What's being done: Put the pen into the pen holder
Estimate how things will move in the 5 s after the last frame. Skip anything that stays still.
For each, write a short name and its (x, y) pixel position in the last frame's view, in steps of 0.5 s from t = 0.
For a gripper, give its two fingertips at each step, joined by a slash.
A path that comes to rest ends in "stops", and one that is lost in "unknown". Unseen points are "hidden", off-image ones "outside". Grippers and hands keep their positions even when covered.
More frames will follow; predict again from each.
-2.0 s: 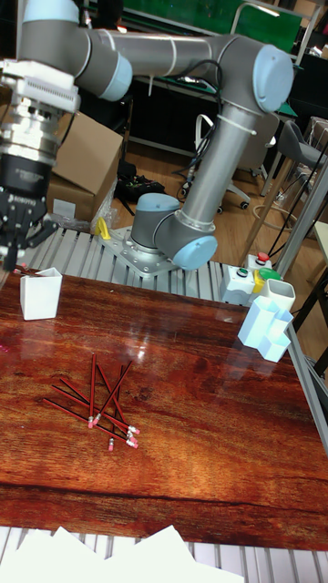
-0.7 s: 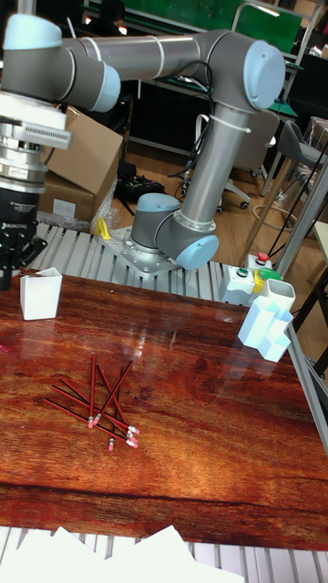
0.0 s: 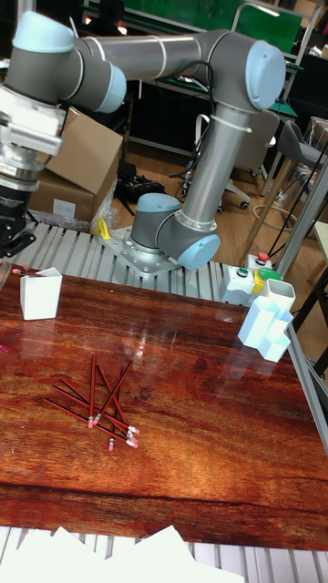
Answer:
black two-finger gripper: (0, 274)/(0, 276) (0, 269)/(2, 270) (0, 266)/(4, 267) (0, 266)/(4, 267) (0, 271)/(3, 272) (0, 279)/(1, 280) (0, 287)/(0, 288) (0, 296)/(0, 296) (1, 290)/(3, 290) (3, 283)/(8, 283) (6, 283)/(10, 283)

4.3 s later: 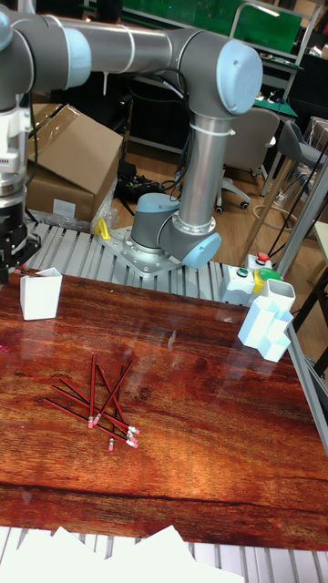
red pencil with pink eraser: (32, 276) (33, 276) (33, 276) (33, 276) (36, 278) (38, 281) stops
red pencil with pink eraser: (38, 274) (38, 274) (38, 274) (38, 274) (40, 277) (41, 279) stops
black two-finger gripper: (2, 283)/(7, 283) (5, 283)/(9, 283) (7, 283)/(12, 283) (9, 283)/(14, 283) (16, 272)/(21, 272) (22, 263)/(27, 263) (24, 263)/(29, 262) (27, 262)/(31, 262) (29, 263)/(34, 263) (31, 271)/(36, 271) (33, 279)/(38, 279)

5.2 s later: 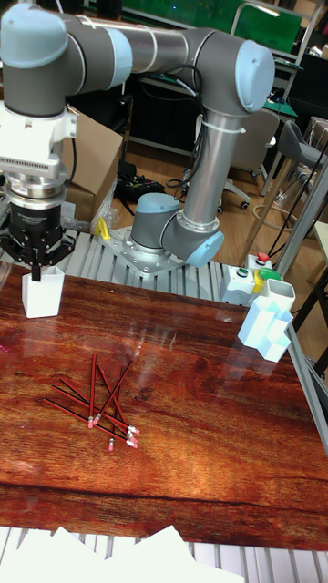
black two-finger gripper: (34, 280)/(38, 281) (31, 269)/(35, 269) (27, 258)/(31, 258) (26, 250)/(30, 250) (32, 252)/(36, 252) (28, 253)/(32, 253) (35, 256)/(40, 255) (41, 266)/(44, 266) (44, 281)/(48, 281) (42, 285)/(46, 285) (44, 285)/(48, 285)

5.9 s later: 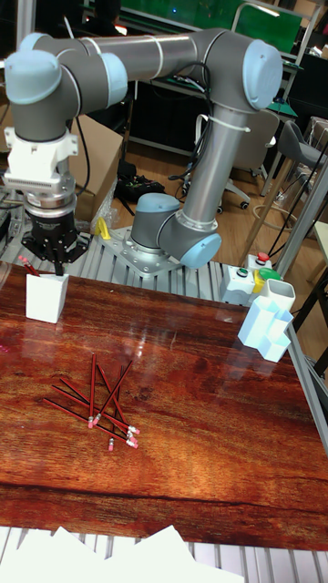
white pen holder: (47, 297) (46, 297) (45, 298) (44, 299) (43, 301) stops
black two-finger gripper: (58, 276)/(62, 275) (53, 284)/(57, 284) (48, 293)/(52, 293) (46, 291)/(50, 291) (43, 288)/(47, 289) (39, 286)/(44, 286) (45, 289)/(49, 289) (51, 293)/(55, 293) (34, 290)/(39, 291) (46, 300)/(50, 301) (58, 314)/(65, 315)

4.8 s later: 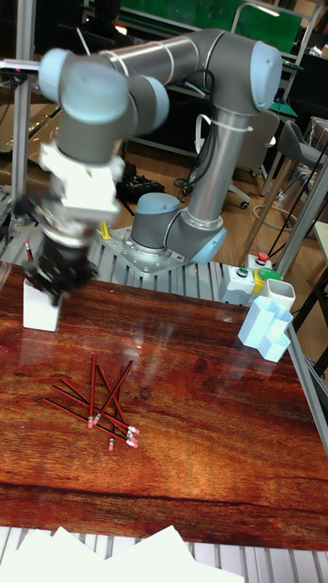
black two-finger gripper: (52, 305)/(57, 306) (77, 341)/(88, 342) (81, 350)/(97, 352) (78, 350)/(98, 352) (81, 365)/(99, 367) (84, 384)/(100, 386) (87, 387)/(101, 389) (90, 379)/(103, 380) (92, 368)/(105, 369) (94, 351)/(106, 353) (95, 340)/(107, 342)

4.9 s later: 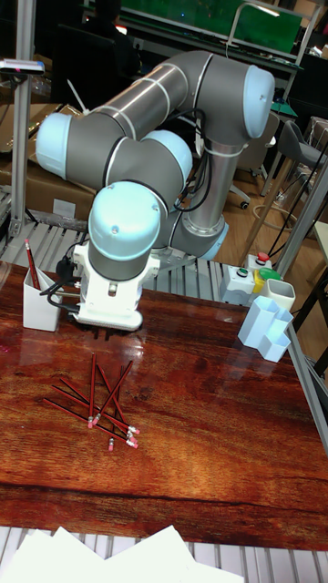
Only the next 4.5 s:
red pencil with pink eraser: (92, 390) (92, 390) (92, 390) (92, 390) (92, 390) (92, 390) (93, 390) (93, 389) (93, 371) (93, 352)
black two-finger gripper: (95, 339)/(107, 340) (94, 346)/(105, 348) (92, 354)/(104, 356) (90, 362)/(102, 364) (88, 385)/(99, 386) (89, 387)/(98, 388) (89, 390)/(96, 390) (90, 391)/(95, 392) (91, 377)/(96, 378) (92, 363)/(97, 365)

